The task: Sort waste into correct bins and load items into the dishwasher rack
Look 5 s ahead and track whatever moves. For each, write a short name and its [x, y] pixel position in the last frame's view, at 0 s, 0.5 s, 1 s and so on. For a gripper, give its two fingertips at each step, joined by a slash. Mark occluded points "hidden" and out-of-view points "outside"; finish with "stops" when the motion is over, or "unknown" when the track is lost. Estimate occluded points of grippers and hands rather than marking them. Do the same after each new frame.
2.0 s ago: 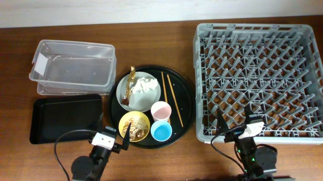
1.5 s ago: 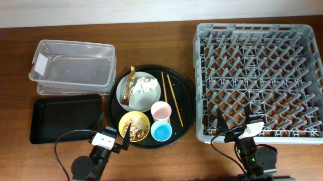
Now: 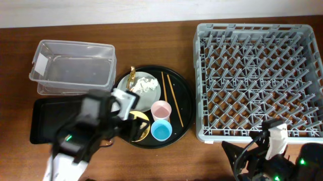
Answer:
pink cup: [161, 111] [163, 104] [167, 101] [176, 112] [177, 112] [177, 111] [197, 107] [225, 104] [235, 105] [230, 110] [230, 111]
robot's left gripper: [136, 118]/[150, 124] [151, 105]/[156, 107] [155, 89]/[155, 89] [169, 98]/[169, 98] [171, 100]/[171, 100] [172, 97]/[172, 97] [173, 88]/[170, 100] [153, 97]/[166, 103] [133, 109]/[149, 116] [138, 116]/[155, 126] [153, 119]/[163, 123]
robot's right gripper: [223, 142]/[249, 133] [222, 143]/[248, 133] [219, 144]/[244, 132] [204, 134]/[215, 115] [174, 126]/[183, 107] [178, 126]/[186, 109] [194, 127]/[204, 116] [239, 117]/[256, 120] [227, 107]/[240, 111] [226, 95]/[250, 101] [237, 143]/[264, 142]

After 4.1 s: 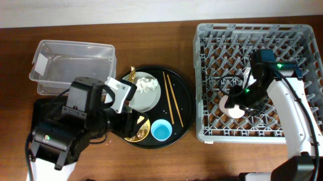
blue cup: [161, 131] [161, 131] [165, 129] [176, 125] [183, 124] [211, 126] [239, 119] [253, 107] [264, 100] [260, 106] [256, 109]
robot's left gripper: [132, 111]/[148, 118] [143, 116]/[160, 124] [156, 121]/[160, 123] [174, 107]/[174, 107] [183, 114]/[183, 114] [184, 109]/[183, 114] [172, 104]/[181, 115] [170, 103]/[179, 115] [173, 106]/[182, 118] [170, 105]/[180, 117] [142, 125]/[151, 127]
robot's right gripper: [227, 106]/[242, 110] [235, 111]/[261, 112] [237, 143]/[264, 142] [214, 138]/[233, 127] [190, 137]/[193, 118] [187, 137]/[191, 123] [250, 123]/[271, 127] [252, 100]/[267, 107] [259, 101]/[274, 108] [251, 99]/[273, 110] [239, 134]/[268, 128]

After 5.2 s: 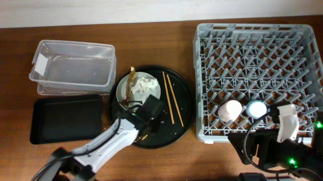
yellow bowl: [134, 126] [106, 113] [88, 105] [85, 103] [96, 111] [145, 108] [152, 128] stops
food scraps: hidden hidden [84, 111] [79, 120] stops
crumpled white napkin: [144, 85] [145, 84] [145, 84] [145, 84] [145, 84] [145, 84] [145, 84] [145, 84] [114, 51] [103, 65] [100, 67]
robot's left gripper: [146, 125]/[152, 126] [138, 114]/[138, 114] [92, 99]/[92, 99] [84, 98]/[84, 98] [99, 107]/[99, 107] [159, 119]/[159, 119] [155, 117]/[175, 123] [144, 86]/[150, 87] [114, 62]/[114, 62] [115, 84]/[132, 85] [132, 100]/[132, 100]
robot's right gripper: [229, 136]/[255, 132] [228, 135]/[254, 129] [228, 134]/[254, 129] [228, 134]/[254, 129] [228, 129]/[254, 124] [232, 125]/[260, 122] [234, 125]/[263, 122] [233, 127]/[262, 124] [233, 128]/[262, 125] stops

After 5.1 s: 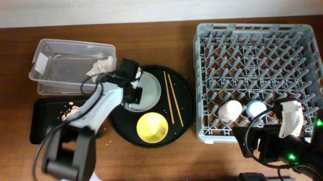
gold wrapper: [133, 87] [106, 73] [98, 69] stops
robot's left gripper: [132, 99]/[132, 99] [95, 69]/[110, 65] [113, 95]/[143, 106] [92, 90]/[126, 105] [100, 118]/[127, 127] stops
robot's right gripper: [233, 129]/[262, 127] [233, 129]/[262, 127] [233, 130]/[262, 128] [233, 130]/[262, 127] [233, 130]/[262, 128] [233, 130]/[262, 128] [244, 118]/[277, 116] [245, 120]/[280, 116] [224, 133]/[246, 115] [213, 115]/[235, 106] [157, 128]/[176, 125]

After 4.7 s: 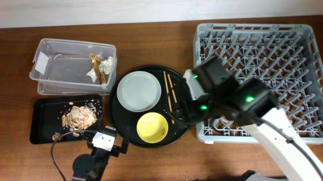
yellow bowl: [152, 128] [155, 129] [194, 105] [242, 75] hidden [244, 74] [244, 74] hidden hidden hidden hidden
grey plate: [139, 92] [139, 92] [139, 92] [139, 92] [139, 92] [141, 98] [162, 76] [191, 64] [220, 51] [237, 43] [237, 43]
wooden chopstick: [169, 98] [169, 98] [169, 98] [169, 98] [169, 98] [168, 96] [168, 96] [168, 96] [168, 96] [175, 91] [195, 78]
robot's right gripper: [171, 115]/[197, 106] [164, 130]/[165, 129] [280, 73]/[280, 73] [285, 66]/[285, 66] [210, 76]/[229, 73] [153, 104]/[160, 105] [219, 64]/[219, 64] [266, 45]/[266, 45] [252, 47]/[259, 48] [164, 96]/[175, 92] [167, 106]/[168, 106]

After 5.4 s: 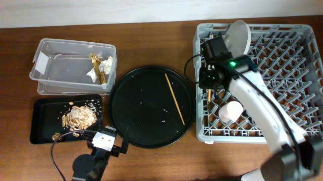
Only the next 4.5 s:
wooden chopstick: [210, 68] [208, 84] stops
wooden chopstick: [175, 99] [175, 99] [185, 91] [198, 82] [209, 74] stops
robot's right gripper: [210, 79]/[210, 79] [167, 90]/[180, 87] [176, 105]/[176, 105] [207, 75]/[213, 75] [229, 115]/[262, 109] [256, 113]/[295, 108] [225, 110]/[252, 107] stops

